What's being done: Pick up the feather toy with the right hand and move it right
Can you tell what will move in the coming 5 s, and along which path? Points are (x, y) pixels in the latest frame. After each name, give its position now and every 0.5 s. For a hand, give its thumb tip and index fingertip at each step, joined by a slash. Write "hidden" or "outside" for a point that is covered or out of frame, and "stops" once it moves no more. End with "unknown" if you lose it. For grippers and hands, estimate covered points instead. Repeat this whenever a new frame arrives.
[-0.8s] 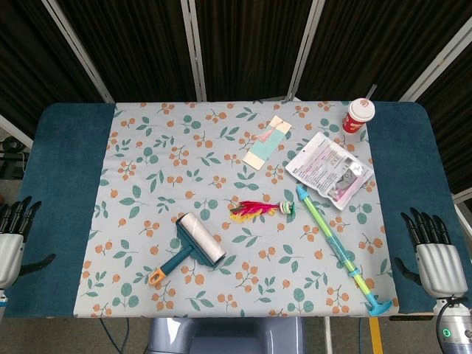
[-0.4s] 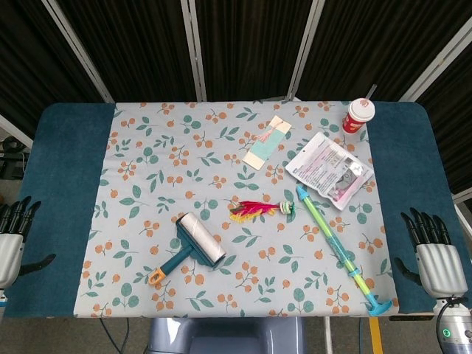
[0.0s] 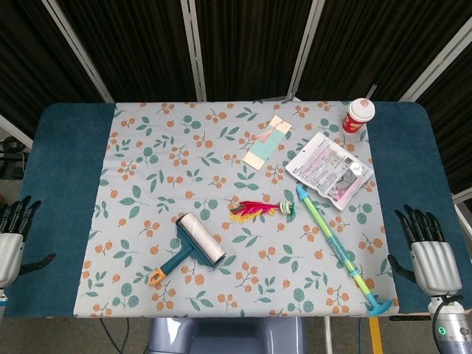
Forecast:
red and yellow feather toy: (260, 209) (260, 209) (260, 209) (260, 209) (260, 209) (260, 210) (258, 211) (256, 209) (256, 199) (266, 186) (275, 183)
right robot hand: (389, 256)/(395, 210) (323, 235)/(321, 206) (273, 227)/(270, 209) (250, 223)/(248, 208) (239, 218)/(238, 207) (237, 214)/(238, 208) (235, 213)/(236, 210) (235, 209)/(236, 206) (247, 193)/(247, 189) (270, 177)/(270, 174) (282, 175)/(283, 171)

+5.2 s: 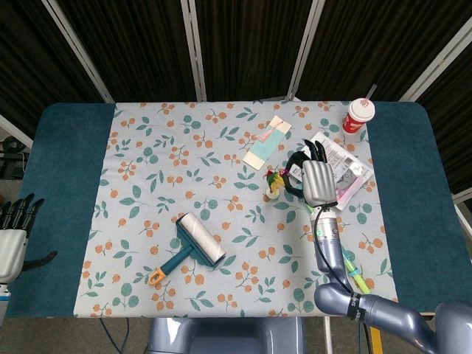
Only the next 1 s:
red and yellow feather toy: (275, 184) (284, 184) (290, 184)
right robot hand: (285, 176)/(286, 172) (291, 181)/(292, 177) (299, 177)/(301, 151)

